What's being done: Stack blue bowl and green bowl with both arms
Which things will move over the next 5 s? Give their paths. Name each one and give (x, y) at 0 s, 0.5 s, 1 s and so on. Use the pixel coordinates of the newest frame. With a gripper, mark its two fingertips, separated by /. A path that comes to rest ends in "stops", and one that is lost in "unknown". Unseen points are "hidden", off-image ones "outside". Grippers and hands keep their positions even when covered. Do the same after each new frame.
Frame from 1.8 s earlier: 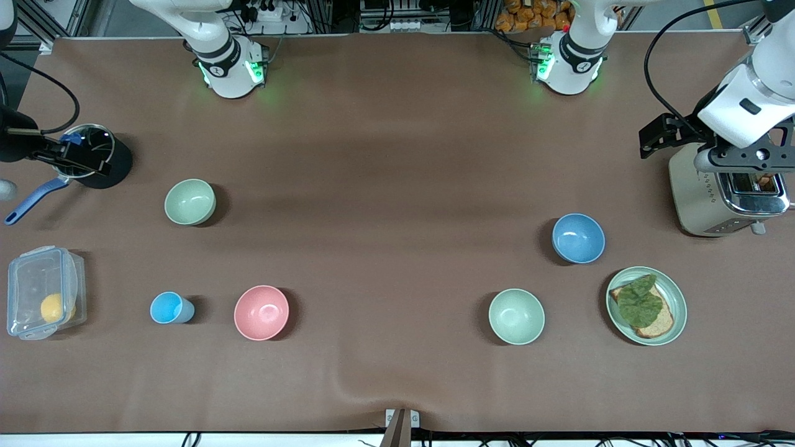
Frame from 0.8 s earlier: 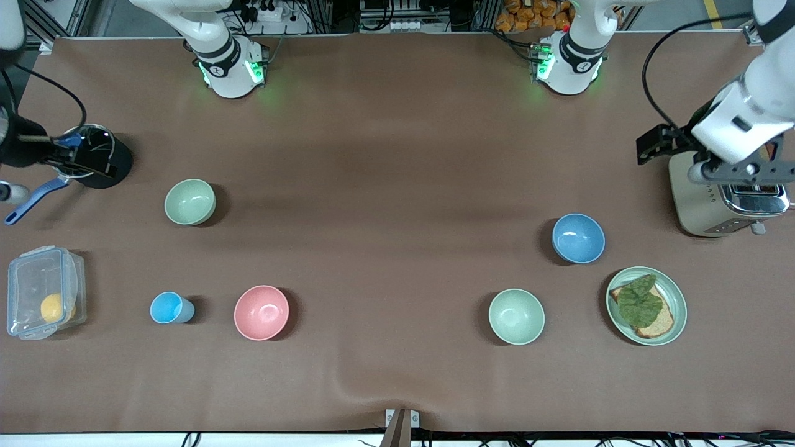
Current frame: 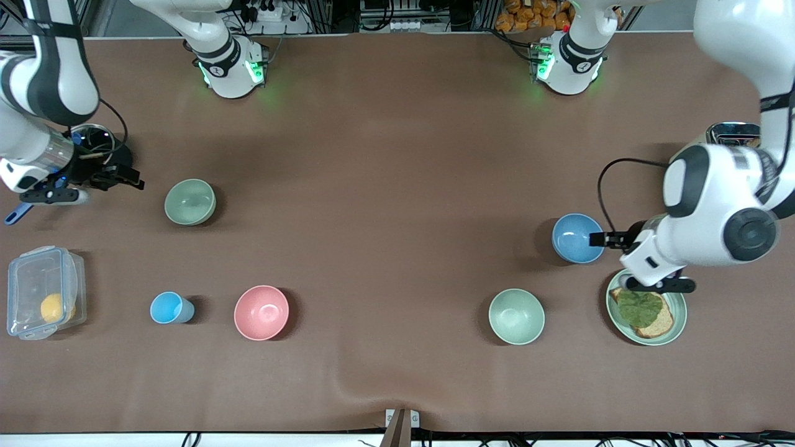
green bowl: (190, 202) (190, 202) (190, 202) (197, 209) (223, 206) (309, 200) (373, 193) (379, 193) (385, 194) stops
blue bowl: (578, 238) (578, 238) (578, 238) (578, 238) (578, 238) (578, 238) (577, 238) (568, 227) (560, 217) (546, 206) (486, 190)
robot's left gripper: (593, 243)/(633, 244) (563, 271)/(599, 272) (542, 278)/(577, 279) (541, 265)/(575, 263) (539, 257)/(573, 255) (533, 252)/(565, 250) (543, 244)/(569, 242) (573, 240)/(575, 240) (548, 223)/(549, 223) (520, 211)/(521, 211) (460, 195)/(462, 194)
robot's right gripper: (110, 188)/(143, 187) (133, 197)/(164, 196) (152, 209)/(172, 208) (176, 212)/(179, 212) (203, 203)/(205, 204) (288, 192)/(290, 193) (359, 184)/(360, 184) (370, 183)/(371, 184) (364, 183)/(376, 192) (346, 189)/(366, 210) (344, 199)/(353, 228)

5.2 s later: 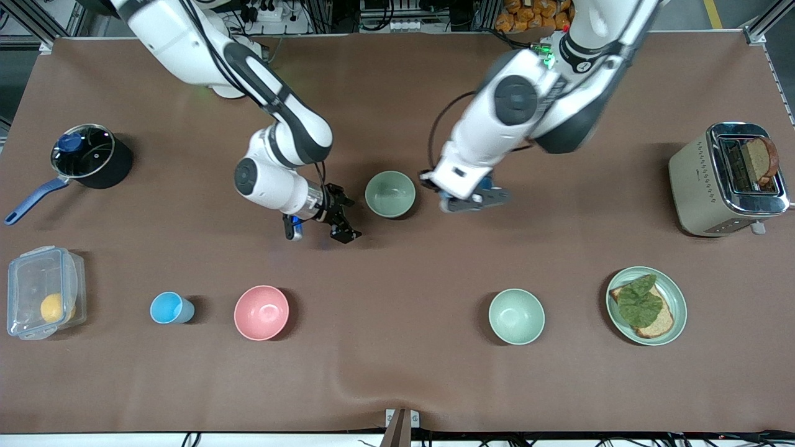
blue bowl: (466, 185) (447, 186) (428, 187) (417, 182) (408, 175) (394, 165) (383, 163) (383, 170) (384, 182) (387, 190) (390, 192)
robot's left gripper: (436, 189)/(438, 189) (393, 186)/(394, 186) (393, 191)/(395, 191) (392, 192)/(394, 191) (388, 192)/(389, 191) (373, 187)/(374, 186) (366, 185)/(366, 184) (372, 195)/(372, 194) (376, 203)/(376, 202) (379, 210)/(379, 209) (374, 219)/(378, 199)
robot's right gripper: (352, 205)/(358, 234) (355, 208)/(359, 236) (364, 201)/(368, 230) (363, 201)/(368, 229) (362, 201)/(366, 230) (362, 201)/(366, 230) (362, 201)/(366, 229) (338, 197)/(346, 225) (315, 196)/(324, 225) stops

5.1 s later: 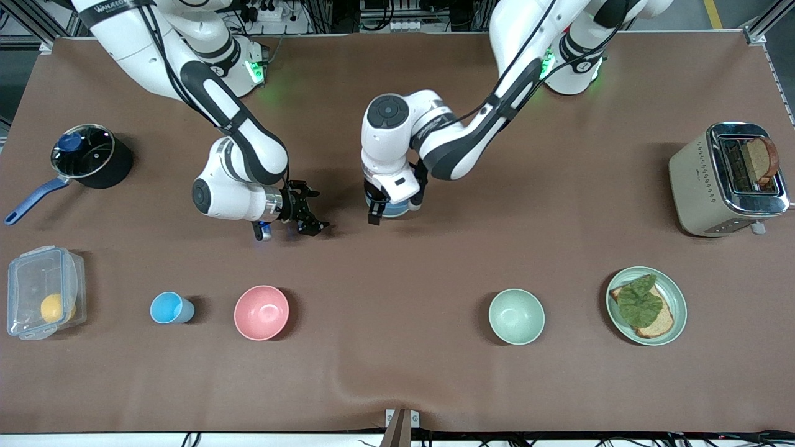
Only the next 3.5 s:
robot's left gripper: (376, 221)/(381, 198) (435, 244)/(441, 209) (541, 285)/(551, 246) (599, 257)/(623, 221) (624, 194)/(664, 173) (637, 160)/(687, 151) (642, 140)/(695, 137) (644, 135)/(698, 136)
robot's right gripper: (318, 195)/(326, 223) (293, 192)/(307, 219) (216, 186)/(240, 210) (127, 177)/(163, 188) (88, 176)/(132, 180) stops

